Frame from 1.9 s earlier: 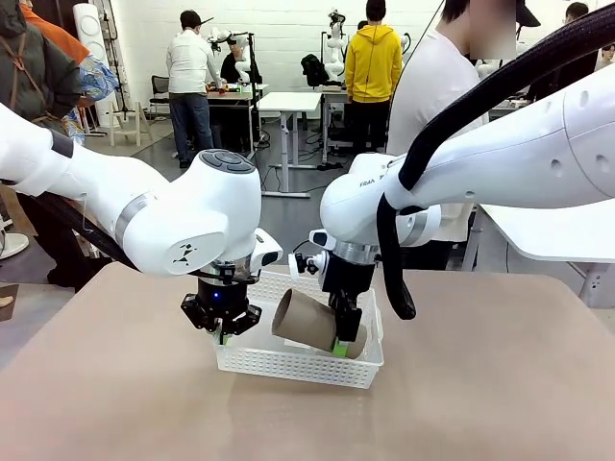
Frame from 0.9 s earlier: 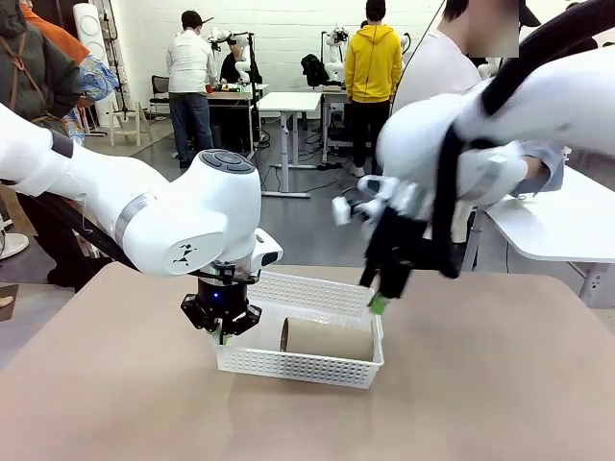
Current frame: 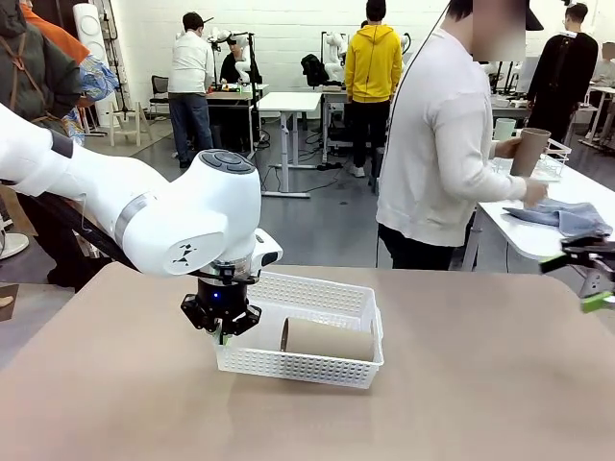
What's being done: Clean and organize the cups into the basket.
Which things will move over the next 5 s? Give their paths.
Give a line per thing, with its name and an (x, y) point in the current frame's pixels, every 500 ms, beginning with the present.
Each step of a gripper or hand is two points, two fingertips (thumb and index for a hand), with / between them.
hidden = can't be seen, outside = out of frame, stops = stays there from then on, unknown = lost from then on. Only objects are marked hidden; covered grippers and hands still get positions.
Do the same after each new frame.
brown cup: (529, 153) (545, 178) (524, 239) (502, 299) (494, 324) (494, 324) (494, 324) (494, 324) (494, 324) (493, 324) (489, 325)
blue cleaning cloth: (559, 218) (559, 218) (559, 218) (559, 218) (556, 216) (550, 213) (545, 206) (543, 182) (542, 158) (542, 137) (547, 125)
hand on the left: (543, 185)/(545, 199) (546, 189)/(551, 199) (517, 232)/(511, 254) (487, 275)/(471, 309) (491, 269)/(479, 299) (517, 230)/(519, 246) (538, 195)/(551, 199) (537, 174)/(550, 179) (535, 153)/(550, 158) (535, 134)/(551, 138) (541, 121)/(556, 124)
hand on the right: (520, 140)/(530, 144) (535, 163)/(550, 160) (534, 174)/(549, 173) (532, 184)/(548, 186) (523, 188)/(538, 191) (510, 189)/(521, 190) (500, 189)/(507, 190) outside outside outside outside
robot's right gripper: (540, 270)/(577, 305) (608, 291)/outside outside outside outside outside (584, 335)/(613, 371) (556, 345)/(578, 379) (530, 337)/(545, 370) (511, 331)/(522, 362) (490, 326)/(500, 357)

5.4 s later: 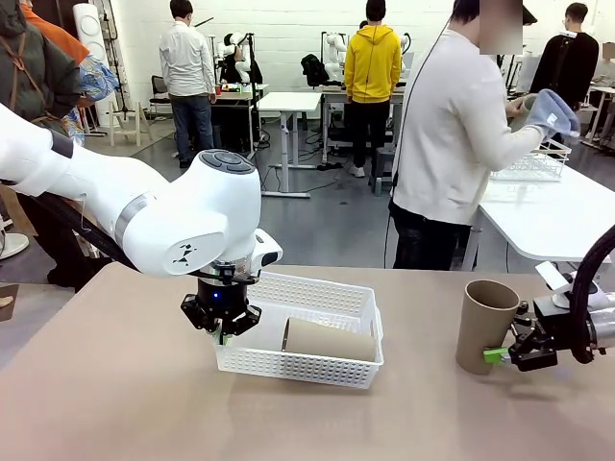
brown cup: (486, 327) (480, 325) (480, 325) (527, 269) (564, 227) (535, 229) (431, 208) (393, 239) (355, 270) (324, 296) (325, 303)
mint green cup: (525, 113) hidden (509, 129) (509, 130) (510, 131) (514, 131) hidden hidden hidden hidden hidden
blue cleaning cloth: (552, 115) (533, 152) (530, 151) (528, 154) (526, 157) (527, 159) (529, 157) hidden hidden hidden hidden
hand on the left: (546, 111)/(560, 112) (531, 138)/(545, 147) (529, 135)/(543, 145) (527, 138)/(541, 146) (527, 140)/(541, 147) (529, 140)/(543, 149) outside outside outside outside outside
hand on the right: (518, 112)/(529, 99) (519, 134)/(532, 130) outside outside (516, 135)/(531, 133) (517, 133)/(531, 133) outside outside outside outside outside
robot's right gripper: (474, 326)/(485, 357) (458, 330)/(463, 348) (459, 326)/(466, 351) (495, 279)/(514, 306) (527, 239)/(546, 265) (521, 245)/(539, 271) (400, 220)/(403, 240) (361, 274)/(363, 292) (339, 292)/(343, 311) (328, 309)/(332, 327) (324, 306)/(329, 328)

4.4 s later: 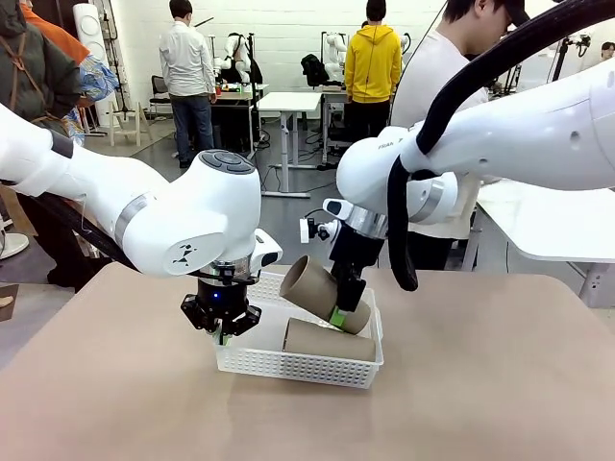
brown cup: (324, 295) (325, 302) (326, 309) (327, 316) stops
mint green cup: hidden hidden hidden hidden hidden (534, 141) (533, 156) (537, 185) (496, 275) (478, 321) (476, 331)
blue cleaning cloth: hidden hidden hidden (533, 163) hidden (536, 171) (549, 194) (551, 206) (547, 211) stops
hand on the left: outside outside outside outside outside (538, 158)/(550, 168) (545, 190)/(549, 204) (538, 203)/(543, 216) (487, 274)/(481, 302) (463, 309)/(447, 348) (518, 258)/(511, 278)
hand on the right: outside outside outside (504, 139)/(522, 131) outside outside (519, 155)/(539, 137) (536, 166)/(562, 165) (537, 185)/(559, 186) (537, 193)/(556, 193) (534, 188)/(546, 186)
robot's right gripper: (329, 305)/(333, 323) (324, 307)/(330, 328) (325, 304)/(331, 326) (338, 274)/(347, 298) (433, 253)/(445, 283) (569, 248)/(588, 283) (608, 300)/outside (613, 306)/outside stops

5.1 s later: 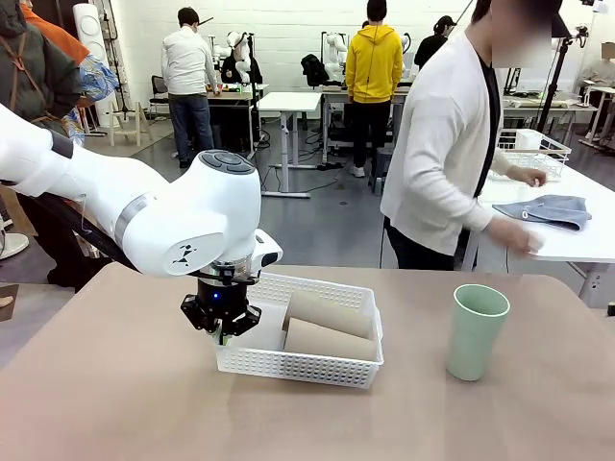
mint green cup: (476, 331) (476, 331) (476, 331) (476, 331) (476, 331) (474, 331) (468, 330) (477, 313) (507, 270) (538, 228) (501, 217)
blue cleaning cloth: (546, 211) (540, 210) (536, 195) (537, 201) (538, 208) (538, 211) (537, 209) (537, 208) hidden hidden hidden
hand on the left: (538, 238)/(534, 252) (530, 216)/(538, 218) (572, 183)/(576, 197) (577, 199)/(582, 209) (581, 215)/(589, 222) (574, 219)/(583, 223) (549, 203)/(559, 206) (533, 194)/(544, 196) outside outside outside
hand on the right: (532, 185)/(543, 183) outside (520, 159)/(529, 154) outside outside outside outside (495, 195)/(501, 191) outside outside outside
robot's right gripper: (610, 313)/outside (555, 340)/(577, 381) (515, 349)/(532, 387) (492, 343)/(506, 378) (474, 338)/(487, 370) (455, 333)/(468, 365) (443, 340)/(450, 357) (443, 336)/(454, 363) (487, 268)/(507, 297) (508, 227)/(529, 252) (508, 225)/(529, 250)

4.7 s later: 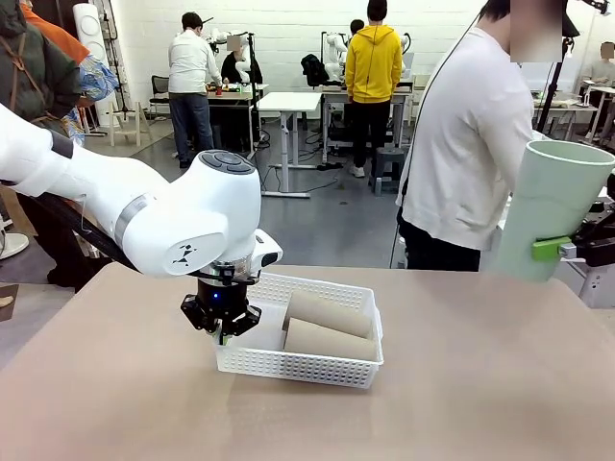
mint green cup: (550, 211) (468, 221) (386, 230) (354, 257) (332, 275) (329, 286) (332, 295) (335, 303) stops
robot's right gripper: (509, 225)/(530, 250) (484, 221)/(502, 248) (390, 250)/(402, 272) (351, 284)/(361, 300) (341, 288)/(349, 304) (335, 297)/(341, 315) (341, 307)/(346, 325) (343, 304)/(349, 325) (346, 293)/(352, 315) (372, 234)/(383, 261) (489, 212)/(516, 246)

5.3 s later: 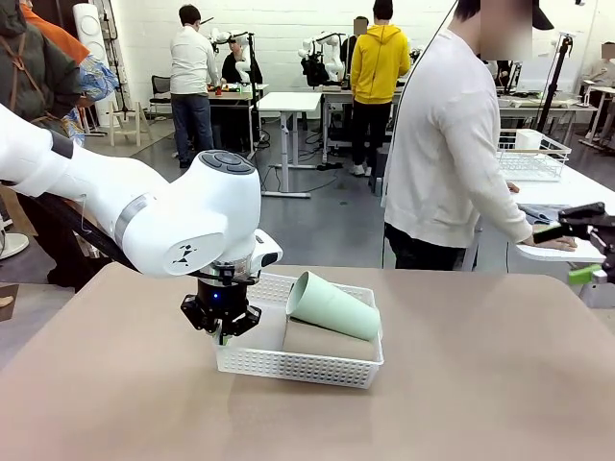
brown cup: (329, 345) (329, 345) (329, 345) (329, 345) (329, 345) (329, 345) (329, 345) (329, 345) (327, 346) (323, 348) (261, 349)
mint green cup: (332, 307) (332, 307) (332, 307) (332, 307) (332, 307) (332, 307) (332, 307) (332, 307) (331, 308) (327, 309) (274, 310)
white plastic basket: (300, 330) (300, 330) (300, 330) (300, 330) (300, 330) (300, 330) (300, 330) (300, 330) (298, 331) (294, 333) (239, 333)
robot's left gripper: (222, 343)/(219, 343) (222, 343)/(219, 343) (222, 343)/(219, 343) (222, 343)/(219, 343) (222, 343)/(219, 343) (222, 343)/(219, 343) (222, 343)/(219, 343) (222, 343)/(219, 343) (222, 343)/(219, 343) (221, 344)/(218, 343) (150, 357)/(148, 356)
robot's right gripper: (533, 238)/(564, 275) (529, 268)/(556, 301) (529, 268)/(556, 300) (530, 268)/(556, 300) (529, 268)/(556, 301) (605, 293)/outside outside outside outside stops

